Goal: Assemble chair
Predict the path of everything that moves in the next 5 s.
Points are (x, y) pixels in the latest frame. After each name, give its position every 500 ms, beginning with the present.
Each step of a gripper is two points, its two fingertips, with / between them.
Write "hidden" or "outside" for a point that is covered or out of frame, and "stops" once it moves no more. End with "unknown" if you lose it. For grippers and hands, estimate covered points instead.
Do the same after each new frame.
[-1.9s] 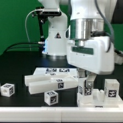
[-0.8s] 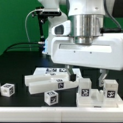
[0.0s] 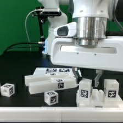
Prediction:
white chair leg: (86, 92) (86, 93) (88, 93) (87, 94) (87, 94) (87, 94) (86, 94) (86, 94) (86, 94) (86, 94) (81, 93)
white chair leg: (111, 92) (113, 93) (114, 94) (113, 94) (113, 94) (113, 94) (112, 94) (112, 94) (112, 94) (112, 94) (109, 94)
white chair seat: (97, 101) (98, 102) (99, 102) (98, 103) (98, 103) (98, 103) (97, 102) (97, 102) (97, 102) (97, 102) (94, 102)
gripper: (82, 83)/(92, 85) (85, 84)/(92, 86) (91, 83)/(91, 86) (79, 79)/(92, 84) (71, 79)/(92, 83) (66, 81)/(91, 82) (68, 83)/(94, 84) (68, 83)/(94, 84) (70, 83)/(96, 85) (70, 83)/(94, 85) (77, 83)/(87, 85)

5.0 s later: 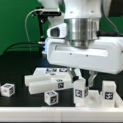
white chair leg: (81, 93) (86, 93) (86, 93) (83, 93) stops
white chair leg: (109, 94) (112, 92) (113, 94) (110, 94) stops
white chair seat: (94, 102) (98, 101) (98, 102) (96, 102) stops
gripper: (77, 83)/(87, 85) (85, 82)/(90, 86) (90, 82)/(89, 86) (88, 82)/(86, 87) (90, 71)/(91, 78) (90, 72)/(91, 79) (89, 66)/(100, 70) (84, 67)/(102, 70) (73, 72)/(95, 73) (72, 76)/(95, 76) (65, 83)/(87, 85)

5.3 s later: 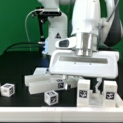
white chair leg: (83, 93) (84, 93) (85, 92) (84, 92) (81, 83) (80, 76) (79, 75) (75, 82) (82, 88) (82, 92) (78, 96)
white chair leg: (110, 94) (110, 94) (111, 93) (110, 93) (107, 84) (105, 77) (104, 75) (99, 82) (105, 87) (105, 92) (101, 99)
white chair seat: (96, 102) (96, 102) (97, 101) (96, 101) (93, 92) (91, 81) (89, 74) (85, 75) (90, 79) (92, 82) (92, 85)
gripper: (71, 90)/(93, 92) (72, 98)/(94, 101) (74, 101)/(89, 102) (77, 101)/(79, 102) (75, 91)/(77, 92) (74, 77)/(75, 77) (71, 70)/(72, 70) (67, 73)/(68, 73) (76, 78)/(77, 78) (72, 83)/(74, 83) (76, 85)/(77, 85)

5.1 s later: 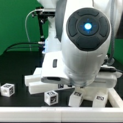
white chair backrest: (56, 81) (56, 81) (56, 81) (56, 81) (56, 81) (56, 81) (56, 81) (51, 81) (45, 79) (42, 78) (41, 78)
gripper: (72, 85)/(81, 86) (63, 86)/(84, 87) (50, 76)/(73, 77) (47, 63)/(69, 63) (38, 66)/(57, 68) (38, 74)/(56, 77) (41, 83)/(55, 88) (43, 85)/(52, 88) (45, 84)/(52, 85) (42, 82)/(50, 83) (40, 82)/(52, 83)

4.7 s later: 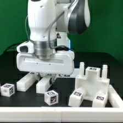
white chair backrest: (41, 78) (41, 78) (41, 78) (44, 78) (44, 78) (45, 78) (45, 78) (46, 78) (46, 78) (46, 78) (45, 78)
gripper: (42, 82)/(50, 83) (39, 79)/(55, 81) (32, 74)/(49, 77) (39, 74)/(56, 77) (40, 76)/(57, 79) (49, 80)/(66, 82) (47, 78)/(64, 80) (42, 75)/(59, 75) (48, 73)/(65, 73) (42, 75)/(59, 76) (39, 74)/(56, 75)

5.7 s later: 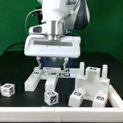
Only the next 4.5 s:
white chair backrest: (44, 77) (44, 77) (44, 77) (44, 78) (44, 76) (43, 69) (45, 64) (47, 53) (47, 52) (45, 53)
gripper: (42, 70)/(60, 70) (43, 79)/(61, 79) (44, 82)/(61, 82) (48, 82)/(58, 82) (49, 82)/(57, 82) (48, 72)/(56, 71) (51, 69)/(58, 68) (56, 63)/(64, 63) (52, 58)/(60, 58) (50, 59)/(58, 59)

